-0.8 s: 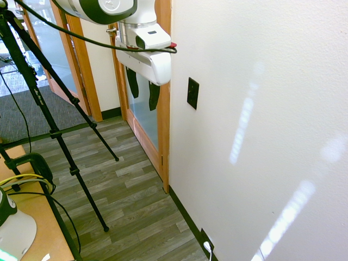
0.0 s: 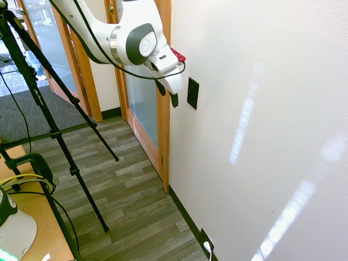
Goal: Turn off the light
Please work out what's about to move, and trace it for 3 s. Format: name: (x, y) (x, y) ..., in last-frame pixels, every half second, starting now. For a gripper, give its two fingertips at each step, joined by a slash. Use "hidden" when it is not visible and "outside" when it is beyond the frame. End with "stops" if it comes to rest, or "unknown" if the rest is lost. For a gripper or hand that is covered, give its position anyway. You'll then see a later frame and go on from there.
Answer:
gripper: (174, 104)/(163, 94) (184, 93)/(174, 84) (188, 93)/(180, 85) (189, 93)/(185, 90) (189, 89)/(188, 89) (188, 95)/(188, 95) (186, 96)/(186, 95)

